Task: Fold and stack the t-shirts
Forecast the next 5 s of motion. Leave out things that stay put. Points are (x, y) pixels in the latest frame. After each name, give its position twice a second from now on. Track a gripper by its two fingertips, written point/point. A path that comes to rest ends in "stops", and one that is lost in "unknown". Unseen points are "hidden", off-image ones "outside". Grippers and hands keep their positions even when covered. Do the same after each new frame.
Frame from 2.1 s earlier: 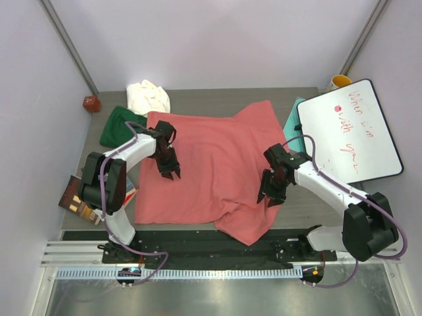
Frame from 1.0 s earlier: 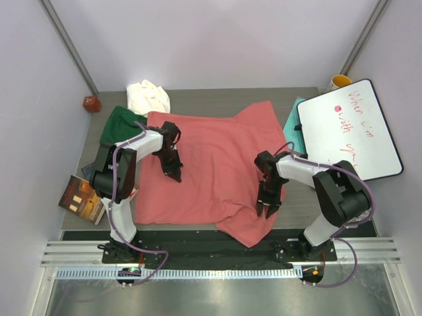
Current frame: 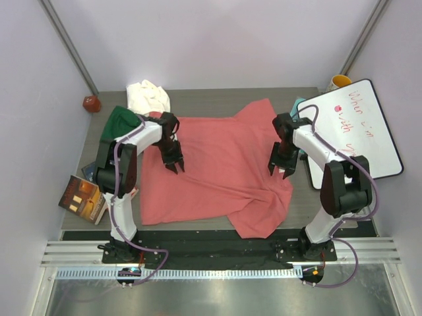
robot's left gripper: (178, 172)/(183, 171) (196, 175)/(196, 175) (194, 198)/(194, 198) (196, 208)/(196, 208) (195, 209)/(195, 209) (188, 208)/(188, 208) (189, 194)/(195, 194) (176, 139)/(182, 137) (173, 138)/(179, 136) (175, 135)/(180, 133) (174, 134)/(179, 132)
robot's right gripper: (272, 175)/(283, 178) (271, 162)/(281, 164) (266, 146)/(275, 148) (266, 147)/(267, 148) (268, 144)/(269, 144) (268, 138)/(269, 139) (265, 133)/(272, 136) (273, 96)/(281, 101) (269, 100)/(275, 107) (261, 96)/(266, 103) (263, 92)/(268, 99)

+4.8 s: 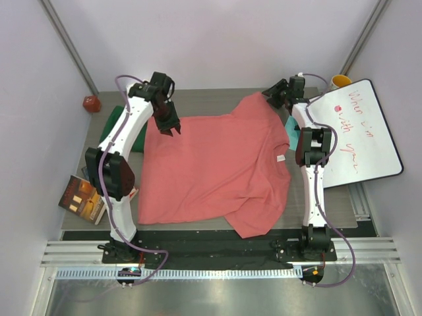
robot's left gripper: (174, 135)/(179, 133) (175, 133)/(180, 131) (176, 134)/(181, 132) (176, 135)/(181, 133) (165, 132)/(170, 130) (164, 131)/(169, 127) (152, 118)/(157, 113) (149, 118)/(154, 112) (151, 115)/(153, 112) (153, 114)/(153, 114) (148, 119)/(152, 113)
robot's right gripper: (262, 93)/(267, 100) (262, 94)/(266, 99) (256, 98)/(259, 102) (257, 103)/(257, 103) (258, 102)/(258, 102) (260, 98)/(260, 98) (260, 103)/(260, 103) (261, 104)/(261, 104) stops

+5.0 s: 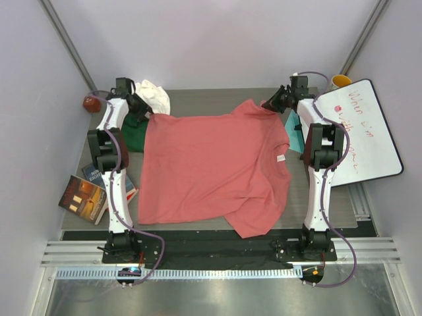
dark green t-shirt: (125, 129) (125, 129) (125, 129) (126, 129) (128, 130) (130, 132) stops
robot's left gripper: (148, 118)/(153, 113) (151, 116)/(151, 116) (151, 115)/(151, 115) (149, 110)/(149, 110) (147, 106)/(147, 106) (148, 113)/(148, 113) (148, 104)/(148, 104) (150, 108)/(151, 106) (149, 110)/(154, 106) (153, 114)/(157, 111) (154, 119)/(158, 114)
robot's right gripper: (262, 107)/(262, 107) (262, 107)/(262, 107) (262, 106)/(262, 106) (264, 100)/(264, 100) (268, 101)/(268, 101) (271, 104)/(271, 104) (272, 109)/(272, 109) (270, 113)/(270, 113) stops

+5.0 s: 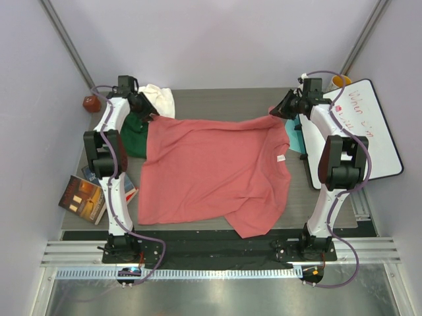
robot's right gripper: (271, 113)/(271, 113) (271, 114)/(271, 114) (272, 114)/(272, 114) (276, 117)/(276, 117) (277, 118)/(277, 118) (277, 120)/(277, 120) (277, 122)/(277, 122) (278, 124)/(278, 124) stops

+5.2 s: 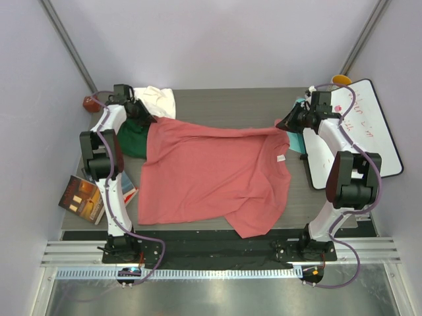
robot's left gripper: (154, 122)/(156, 121) (153, 116)/(154, 115) (151, 122)/(156, 118) (151, 125)/(156, 121) (149, 125)/(154, 121) (146, 127)/(152, 122) (147, 123)/(154, 118) (148, 119)/(155, 115) (151, 122)/(157, 117) (153, 120)/(158, 116) (157, 123)/(157, 123)
robot's right gripper: (278, 126)/(278, 126) (278, 129)/(278, 129) (277, 129)/(277, 129) (278, 132)/(278, 132) (278, 132)/(278, 132) (277, 135)/(277, 135) (277, 133)/(277, 133) (277, 129)/(277, 129) stops

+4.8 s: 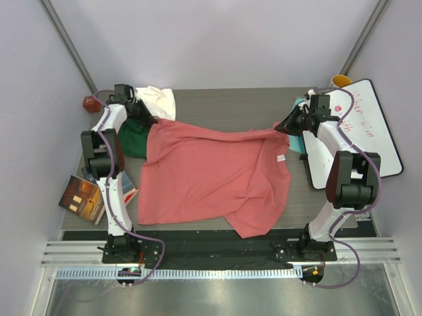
coral red t-shirt: (215, 174) (215, 175) (215, 174) (215, 173) (215, 167) (215, 164) (215, 167) (214, 170) (214, 178) (215, 182) (215, 182)
robot's left gripper: (156, 123)/(157, 122) (157, 123)/(157, 123) (156, 120)/(156, 120) (151, 118)/(151, 118) (147, 116)/(147, 116) (139, 99)/(139, 99) (134, 103)/(134, 103) (139, 115)/(139, 115) (141, 129)/(141, 129) (147, 154)/(147, 154) (138, 148)/(138, 148)
robot's right gripper: (276, 129)/(276, 129) (276, 130)/(276, 130) (276, 130)/(276, 130) (278, 124)/(278, 124) (282, 112)/(282, 112) (284, 98)/(284, 98) (286, 98)/(286, 98) (283, 115)/(283, 115) (282, 132)/(282, 132) (280, 145)/(280, 145) (279, 150)/(279, 150)

